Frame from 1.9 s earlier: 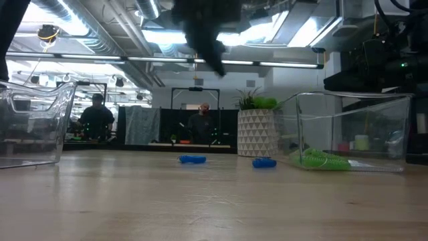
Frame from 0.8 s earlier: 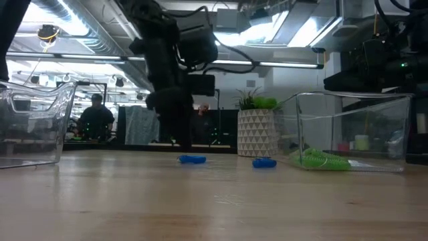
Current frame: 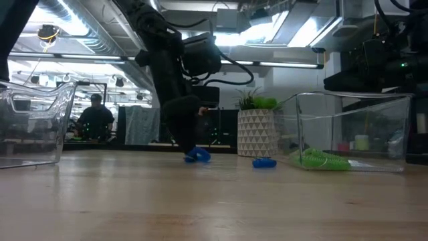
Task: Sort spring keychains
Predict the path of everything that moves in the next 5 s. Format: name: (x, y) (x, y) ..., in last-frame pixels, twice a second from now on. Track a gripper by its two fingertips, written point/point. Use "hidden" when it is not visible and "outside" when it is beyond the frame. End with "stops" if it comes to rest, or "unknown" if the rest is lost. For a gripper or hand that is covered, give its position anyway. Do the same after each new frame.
blue spring keychain: (197, 155) (193, 159) (203, 125) (201, 73) (184, 28) hidden hidden hidden hidden hidden hidden
robot's left gripper: (189, 163)/(189, 163) (188, 160)/(188, 160) (202, 124)/(202, 124) (207, 73)/(207, 73) (188, 29)/(188, 29) outside outside outside outside outside outside

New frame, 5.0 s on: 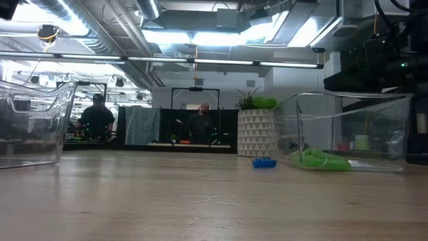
robot's left gripper: outside outside outside outside outside outside outside outside outside (225, 20)/(225, 11) (246, 69)/(248, 64)

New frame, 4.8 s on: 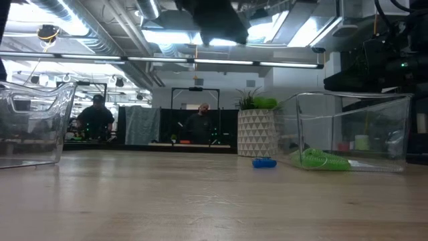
blue spring keychain: (264, 163) (264, 163) (264, 163) (264, 163) (264, 163) (265, 163) (253, 154) (241, 146) (236, 96) (229, 49) (223, 37)
robot's left gripper: (246, 41)/(247, 34) (246, 103)/(248, 100) (250, 137)/(248, 137) (269, 126)/(262, 130) (264, 158)/(257, 163) (258, 169)/(254, 174) (241, 174)/(240, 176) (232, 162)/(232, 162) (235, 102)/(235, 102) (231, 40)/(231, 39) (225, 30)/(224, 29)

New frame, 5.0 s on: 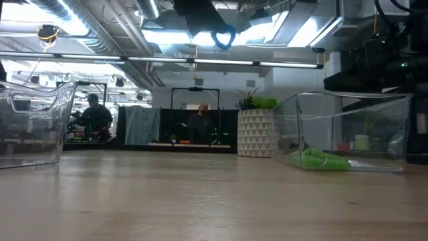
robot's left gripper: (225, 30)/(224, 29) outside outside outside outside outside outside outside outside outside outside

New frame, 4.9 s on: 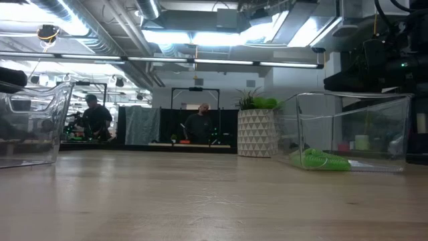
robot's left gripper: outside outside outside (1, 59)/outside (24, 5)/outside (73, 2)/outside (106, 22)/(102, 17) (109, 41)/(109, 41) (108, 61)/(108, 61) (114, 56)/(114, 56) (114, 57)/(114, 57)

